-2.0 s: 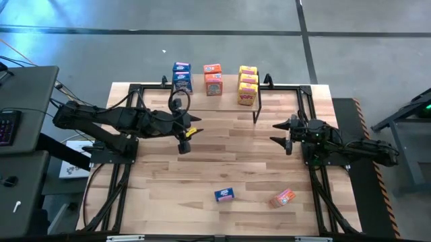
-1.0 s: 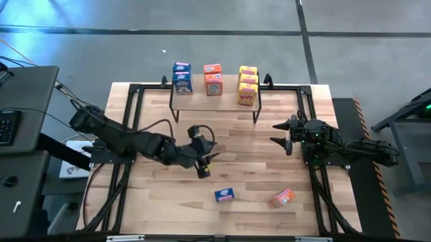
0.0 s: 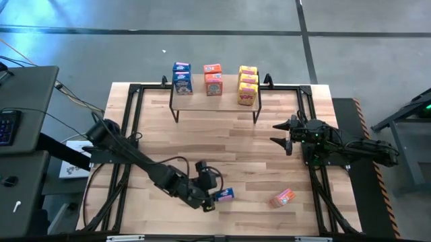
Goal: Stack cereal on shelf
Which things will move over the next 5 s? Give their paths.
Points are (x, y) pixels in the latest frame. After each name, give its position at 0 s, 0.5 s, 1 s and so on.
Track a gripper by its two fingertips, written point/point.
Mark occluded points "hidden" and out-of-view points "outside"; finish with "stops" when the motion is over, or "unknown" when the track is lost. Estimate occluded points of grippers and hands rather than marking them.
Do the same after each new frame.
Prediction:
blue cereal box: (224, 196) (224, 196) (224, 196) (224, 195) (224, 194) (225, 193) (219, 186) (208, 173) (190, 139) (179, 111) (181, 100)
robot's left gripper: (222, 177)/(224, 191) (222, 182)/(226, 201) (223, 184)/(226, 203) (224, 186)/(226, 201) (223, 187)/(225, 198) (224, 187)/(226, 196) (225, 188)/(225, 194) (210, 170)/(210, 177) (191, 137)/(192, 144) (179, 106)/(179, 113) (181, 93)/(181, 99)

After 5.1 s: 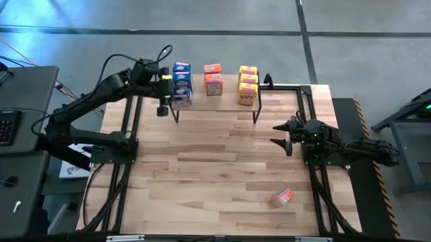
robot's left gripper: (182, 92)/(182, 98) (183, 90)/(183, 96) (183, 87)/(183, 94) (183, 86)/(183, 95) (180, 82)/(181, 94) (176, 80)/(178, 93) (180, 88)/(181, 101) (189, 99)/(189, 113) (204, 104)/(205, 119) (218, 116)/(219, 130) (221, 117)/(222, 131)

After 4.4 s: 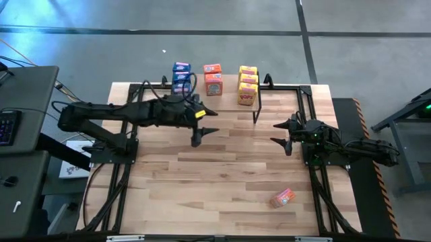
robot's right gripper: (270, 138)/(272, 127) (269, 133)/(272, 125) (271, 135)/(270, 127) (280, 134)/(278, 123) (278, 146)/(277, 135) (280, 168)/(279, 157) (282, 184)/(279, 170) (285, 199)/(280, 184) (286, 206)/(282, 191) stops

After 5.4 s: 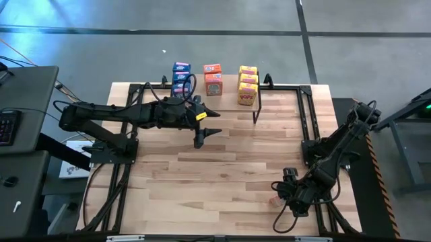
orange cereal box: (282, 198) (281, 197) (280, 197) (271, 190) (249, 165) (230, 139) (222, 112) (217, 95) stops
robot's left gripper: (220, 116)/(222, 130) (220, 116)/(222, 130) (220, 116)/(222, 130) (217, 120)/(218, 133) (209, 124)/(210, 137) (200, 121)/(202, 134) (189, 111)/(193, 122) (185, 105)/(190, 116) stops
robot's right gripper: (285, 204)/(282, 189) (285, 202)/(283, 192) (284, 202)/(283, 194) (276, 198)/(276, 191) (255, 182)/(256, 175) (236, 141)/(237, 134) (232, 108)/(234, 101) (224, 101)/(225, 94) (222, 103)/(222, 96) (221, 99)/(221, 93) (219, 100)/(219, 93)

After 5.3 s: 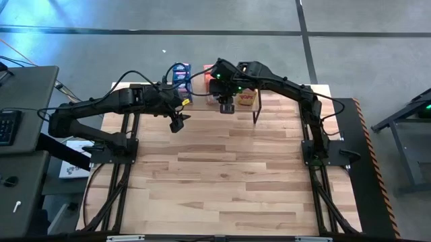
robot's left gripper: (186, 105)/(190, 116) (186, 105)/(190, 116) (186, 105)/(190, 116) (186, 105)/(190, 116) (186, 105)/(190, 116) (186, 105)/(190, 116) (186, 105)/(190, 116) (186, 105)/(190, 116) (183, 112)/(185, 123) (166, 118)/(165, 131) (166, 128)/(164, 140)
robot's right gripper: (218, 99)/(218, 93) (218, 99)/(218, 93) (217, 100)/(218, 93) (216, 98)/(216, 89) (214, 97)/(214, 87) (214, 93)/(215, 83) (217, 92)/(218, 81) (228, 105)/(228, 93) (235, 105)/(235, 93) (241, 105)/(242, 92) (244, 104)/(244, 92)

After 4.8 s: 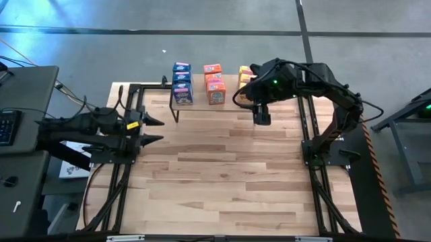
robot's left gripper: (165, 124)/(164, 137) (164, 130)/(163, 142) (168, 133)/(166, 145) stops
robot's right gripper: (242, 107)/(241, 94) (258, 94)/(260, 81) (293, 86)/(298, 74) (291, 102)/(296, 91) (277, 131)/(278, 120) (269, 150)/(267, 141) (267, 153)/(265, 144) (268, 144)/(268, 135) (270, 141)/(271, 132) stops

